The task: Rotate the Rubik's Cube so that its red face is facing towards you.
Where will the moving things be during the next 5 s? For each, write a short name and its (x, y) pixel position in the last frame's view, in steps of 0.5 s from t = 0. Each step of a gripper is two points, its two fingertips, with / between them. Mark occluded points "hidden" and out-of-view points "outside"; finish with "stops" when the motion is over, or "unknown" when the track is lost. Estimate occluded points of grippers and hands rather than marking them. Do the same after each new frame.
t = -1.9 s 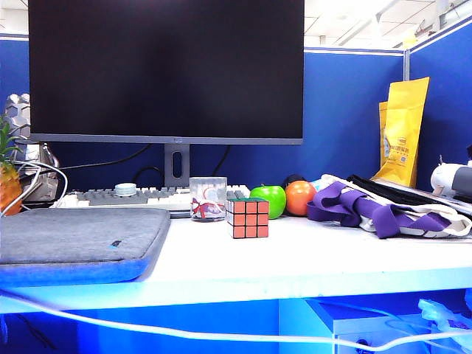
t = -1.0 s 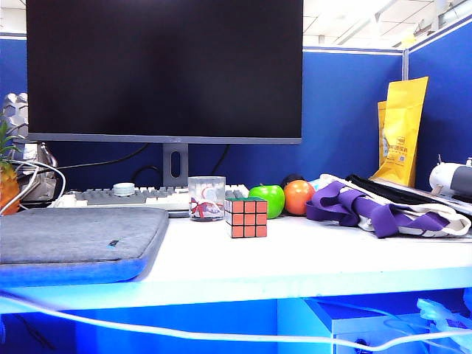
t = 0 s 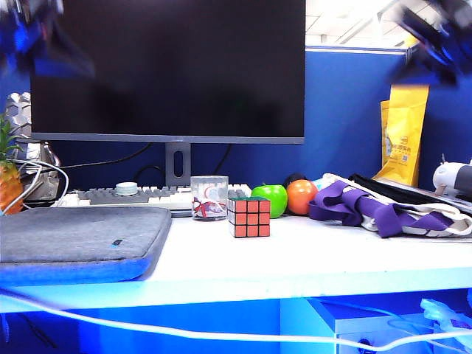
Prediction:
robot's left gripper: (94, 77)/(94, 77) (151, 105)/(151, 105) (176, 153)/(176, 153) (189, 176)/(189, 176) (217, 210)/(217, 210) (225, 208)/(225, 208) (238, 205)/(238, 205) (237, 212)/(237, 212) (250, 213)/(250, 213) (242, 200)/(242, 200) (194, 186)/(194, 186)
robot's right gripper: (393, 84)/(393, 84) (380, 108)/(380, 108) (357, 151)/(357, 151) (265, 173)/(265, 173) (265, 179)/(265, 179) (261, 191)/(261, 191) (264, 215)/(264, 215) (265, 206)/(265, 206) (270, 196)/(270, 196) (287, 198)/(287, 198) (290, 161)/(290, 161)

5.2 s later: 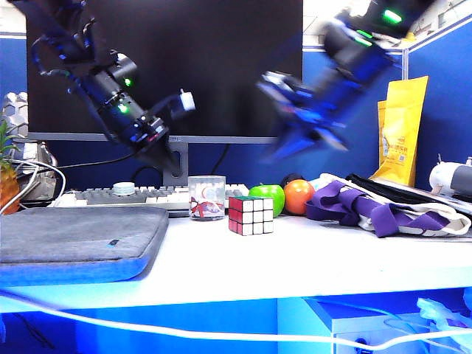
Rubik's Cube: (251, 215) (251, 215) (251, 215) (252, 216) (253, 216) (261, 215) (277, 214) (277, 214) (281, 214) (284, 214) (278, 214)
robot's left gripper: (186, 178)/(186, 178) (198, 189)/(198, 189) (215, 190)/(215, 190) (234, 183)/(234, 183) (242, 220)/(242, 220) (243, 222)/(243, 222) (250, 219)/(250, 219) (255, 203)/(255, 203) (267, 204)/(267, 204) (272, 205)/(272, 205) (269, 208)/(269, 208)
robot's right gripper: (267, 164)/(267, 164) (243, 168)/(243, 168) (240, 188)/(240, 188) (237, 212)/(237, 212) (233, 199)/(233, 199) (249, 210)/(249, 210) (277, 214)/(277, 214) (301, 201)/(301, 201) (323, 208)/(323, 208) (303, 201)/(303, 201) (291, 201)/(291, 201)

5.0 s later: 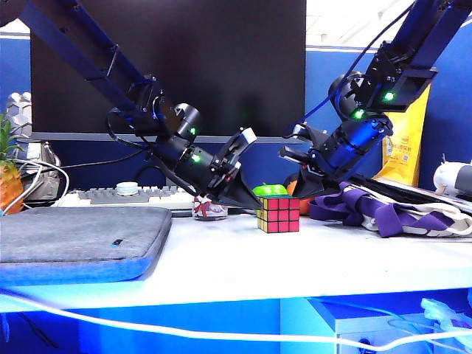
robot's left gripper: (268, 208)/(268, 208) (263, 211)/(263, 211) (247, 214)/(247, 214) (239, 183)/(239, 183) (223, 103)/(223, 103) (117, 54)/(117, 54) (95, 89)/(95, 89) (101, 145)/(101, 145) (101, 143)/(101, 143) (60, 78)/(60, 78) outside
robot's right gripper: (291, 201)/(291, 201) (292, 210)/(292, 210) (298, 208)/(298, 208) (310, 160)/(310, 160) (335, 99)/(335, 99) (382, 33)/(382, 33) (388, 145)/(388, 145) (388, 186)/(388, 186) (388, 186)/(388, 186) (432, 200)/(432, 200) outside

